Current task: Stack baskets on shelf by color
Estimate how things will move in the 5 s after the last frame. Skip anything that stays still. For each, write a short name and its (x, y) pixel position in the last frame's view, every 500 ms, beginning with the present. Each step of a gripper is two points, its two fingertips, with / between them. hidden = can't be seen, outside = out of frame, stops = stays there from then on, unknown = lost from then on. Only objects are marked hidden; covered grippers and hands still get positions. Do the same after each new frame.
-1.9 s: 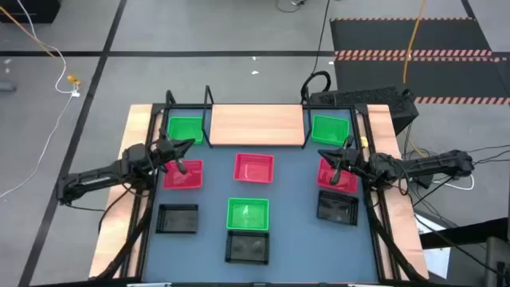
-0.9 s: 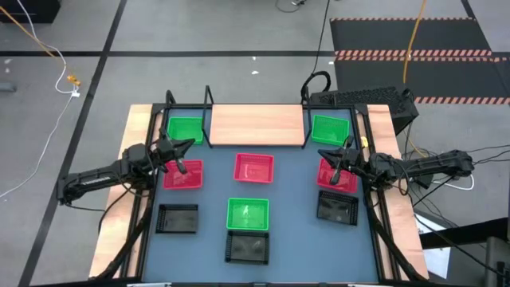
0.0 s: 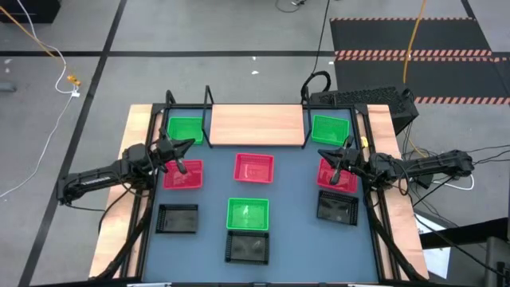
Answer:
robot's left gripper: (195, 140)/(195, 141) (195, 140)/(195, 141) (195, 140)/(195, 141) (195, 140)/(195, 140) (193, 137)/(193, 138) (188, 130)/(191, 133) (189, 126)/(194, 133) (195, 133)/(200, 141) (206, 131)/(210, 139) stops
robot's right gripper: (317, 153)/(317, 153) (317, 153)/(317, 153) (318, 152)/(318, 152) (323, 143)/(323, 143) (326, 137)/(329, 134) (323, 139)/(327, 134) (317, 142)/(320, 137) (317, 145)/(319, 137) (303, 139)/(309, 133) (301, 162)/(305, 155) (318, 171)/(322, 165)

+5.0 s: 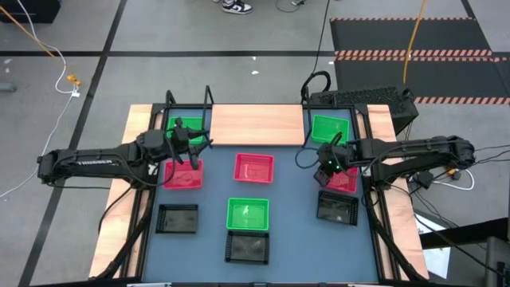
pink plastic basket: (337, 175) (337, 175) (337, 175) (316, 175) (306, 169) (305, 169) (298, 175) (290, 182) (279, 146) (282, 127) (286, 123)
pink plastic basket: (253, 167) (253, 167) (253, 167) (253, 167) (253, 167) (253, 167) (253, 167) (252, 167) (242, 168) stops
robot's left gripper: (210, 132)/(213, 140) (210, 135)/(213, 143) (208, 140)/(211, 148) stops
robot's right gripper: (318, 171)/(322, 165) (331, 161)/(335, 155) (326, 165)/(330, 158) (314, 159)/(316, 158) (308, 162)/(311, 156) (310, 186)/(310, 178) (310, 187)/(310, 184) (294, 188)/(294, 188) (281, 151)/(281, 151) (282, 135)/(282, 134) (283, 136)/(283, 134)

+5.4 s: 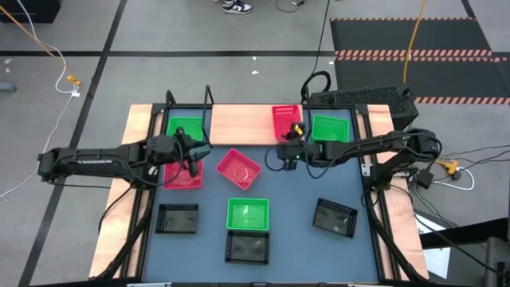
green plastic basket: (330, 130) (330, 130) (330, 130) (330, 130) (331, 131) (331, 132) (328, 130) (319, 105) (306, 89) (280, 108) (253, 127)
robot's left gripper: (207, 144)/(210, 152) (209, 153)/(211, 160) (208, 155)/(210, 163) (207, 155)/(209, 163) (207, 154)/(209, 162) (206, 154)/(209, 162) (206, 153)/(208, 162) stops
robot's right gripper: (277, 142)/(279, 135) (282, 127)/(287, 118) (336, 110)/(344, 106) (343, 131)/(349, 129) (345, 129)/(348, 128) (343, 131)/(344, 131) (342, 131)/(342, 131) (348, 99)/(348, 99) (318, 83)/(318, 83) (261, 97)/(261, 97) (253, 114)/(253, 114)

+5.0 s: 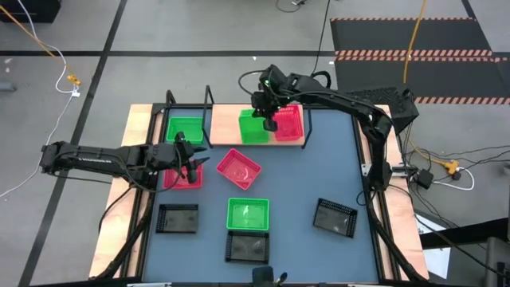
robot's left gripper: (206, 150)/(209, 158) (206, 150)/(209, 158) (206, 150)/(209, 158) (206, 150)/(209, 158) (205, 151)/(207, 160) (205, 151)/(207, 159) (205, 151)/(207, 159) (205, 150)/(208, 159) (205, 150)/(208, 159) (205, 150)/(208, 159) (196, 134)/(202, 141)
robot's right gripper: (253, 114)/(253, 114) (256, 105)/(256, 104) (257, 108)/(257, 107) (251, 97)/(254, 89) (252, 142)/(252, 133) (257, 142)/(257, 134) (260, 140)/(260, 138) (263, 139)/(263, 138) (263, 138)/(263, 137) (265, 136)/(265, 131) (261, 139)/(262, 131)

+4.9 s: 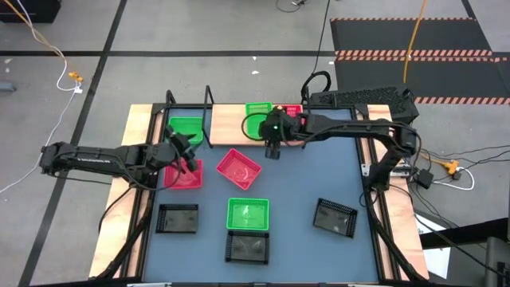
black plastic basket: (335, 218) (335, 218) (335, 218) (335, 218) (335, 217) (332, 218) (313, 222) (288, 225) (288, 225) (285, 212) (264, 166)
black plastic basket: (247, 247) (247, 247) (247, 247) (247, 247) (247, 247) (247, 247) (244, 248) (232, 250) stops
robot's left gripper: (196, 135)/(201, 142) (195, 124)/(201, 132) (206, 142)/(210, 150) (211, 149)/(214, 157) (214, 145)/(217, 154) (212, 150)/(215, 159) (212, 153)/(215, 162) (214, 157)/(216, 166) (215, 154)/(218, 163) (215, 156)/(218, 165) (215, 136)/(218, 145)
robot's right gripper: (261, 138)/(262, 130) (293, 164)/(295, 157) (266, 220)/(264, 212) (308, 209)/(307, 202) (355, 221)/(353, 214) (359, 224)/(357, 217) (318, 224)/(317, 217) (313, 221)/(309, 215) (310, 216)/(305, 214) (310, 226)/(309, 225) (271, 145)/(271, 144)

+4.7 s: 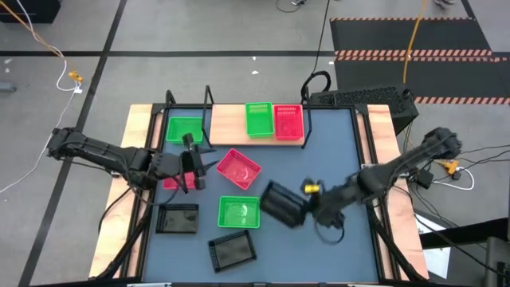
black plastic basket: (284, 204) (250, 140) (228, 108) (228, 115) (231, 119) (233, 120) (228, 122) stops
robot's left gripper: (217, 150)/(219, 159) (209, 126)/(214, 134) (205, 131)/(210, 139) (206, 131)/(211, 140) stops
robot's right gripper: (303, 210)/(303, 210) (249, 123)/(249, 123) (226, 127)/(226, 127) (228, 134)/(228, 133) (232, 137)/(232, 137) (235, 138)/(236, 135) (233, 135)/(234, 130) (254, 121)/(255, 116) (258, 136)/(259, 131) (259, 136)/(259, 131) (259, 145)/(259, 140)

